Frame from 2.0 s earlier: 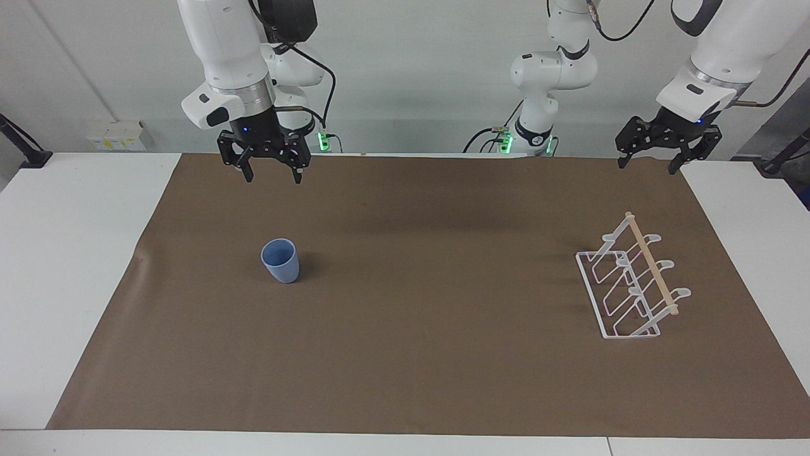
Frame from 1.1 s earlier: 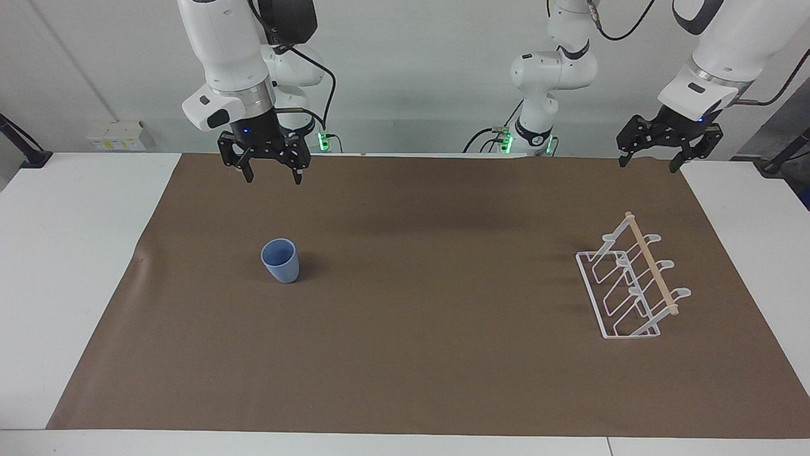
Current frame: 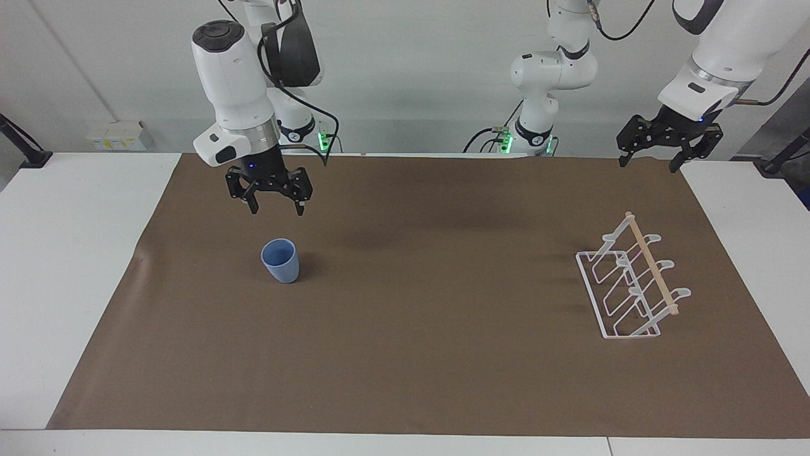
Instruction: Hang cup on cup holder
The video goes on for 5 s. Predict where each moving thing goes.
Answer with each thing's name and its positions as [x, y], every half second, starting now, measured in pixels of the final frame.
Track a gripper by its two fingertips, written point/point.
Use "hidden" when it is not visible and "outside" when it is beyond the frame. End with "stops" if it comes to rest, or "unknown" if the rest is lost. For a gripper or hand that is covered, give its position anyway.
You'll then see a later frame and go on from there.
blue plastic cup: [281, 260] [281, 260] [281, 260] [281, 260] [281, 260] [282, 260] [285, 263] [284, 263] [273, 253] [260, 233] [254, 204]
robot's right gripper: [257, 212]/[299, 213] [265, 232]/[305, 233] [281, 254]/[319, 254] [290, 258]/[326, 257] [285, 260]/[321, 258] [289, 263]/[321, 261] [302, 265]/[307, 265] [301, 263]/[304, 263] [289, 254]/[293, 254] [278, 229]/[282, 229] [272, 198]/[277, 198]

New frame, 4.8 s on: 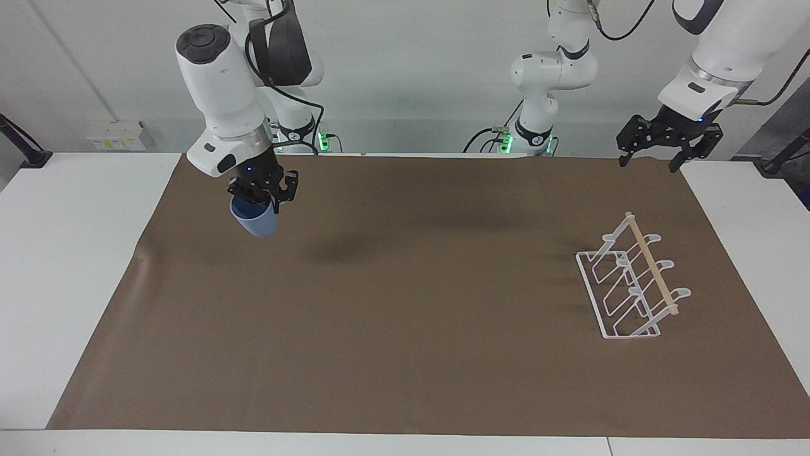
blue plastic cup: [254, 215] [257, 189] [290, 180] [321, 175] [365, 166] [403, 158] [430, 152] [443, 150] [449, 149] stops
robot's left gripper: [625, 162]/[672, 167] [624, 162]/[671, 167] [610, 161]/[657, 168] [578, 154]/[622, 168] [540, 137]/[574, 167] [494, 132]/[513, 166] [474, 132]/[488, 164] [473, 139]/[489, 169] [463, 137]/[479, 166] [454, 137]/[469, 164] [455, 141]/[468, 164]
robot's right gripper: [274, 211]/[278, 210] [275, 183]/[279, 182] [306, 173]/[309, 172] [336, 166]/[340, 164] [375, 156]/[378, 155] [414, 150]/[417, 149] [434, 151]/[436, 151] [448, 150]/[449, 151] stops

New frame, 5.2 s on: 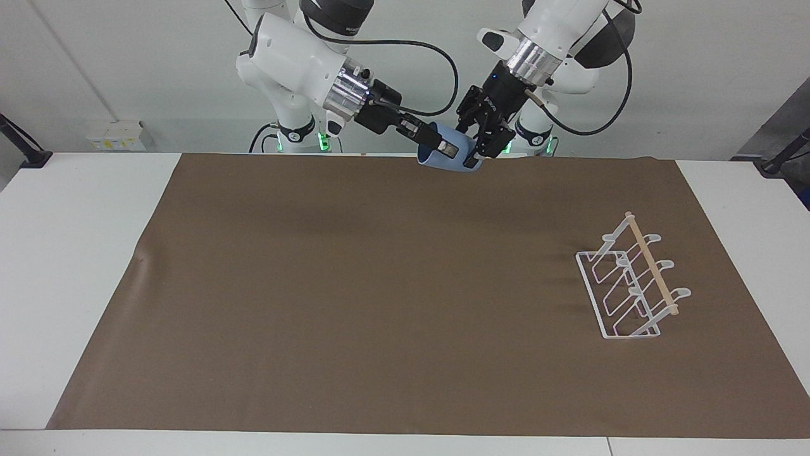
blue plastic cup: [449, 148] [470, 161] [505, 176] [552, 183] [593, 204] [620, 225] [641, 241] [654, 256] [653, 269] [631, 297] [619, 303]
robot's left gripper: [456, 142]/[469, 165] [471, 152]/[486, 175] [511, 165]/[527, 187] [559, 170]/[575, 189] [607, 185]/[624, 205] [624, 214]/[639, 236] [648, 226]/[666, 249] [663, 236]/[682, 259] [656, 250]/[675, 273] [657, 250]/[678, 275] [658, 245]/[685, 272]
robot's right gripper: [453, 151]/[455, 152] [450, 150]/[456, 153] [445, 155]/[452, 155] [405, 180]/[417, 175] [343, 179]/[357, 176] [280, 180]/[300, 177] [259, 181]/[295, 177] [269, 173]/[312, 170] stops

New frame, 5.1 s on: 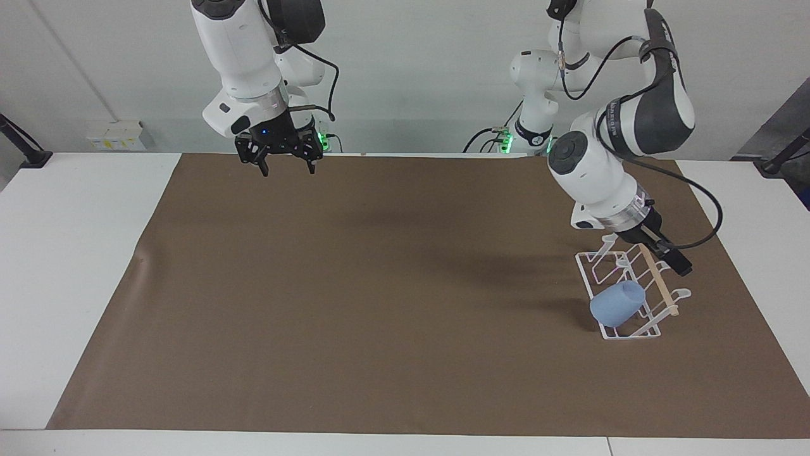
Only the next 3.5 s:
robot's left gripper: [657, 242]/[687, 268] [649, 191]/[694, 208] [617, 165]/[666, 176] [602, 161]/[649, 169] [609, 159]/[656, 163] [619, 153]/[663, 155] stops

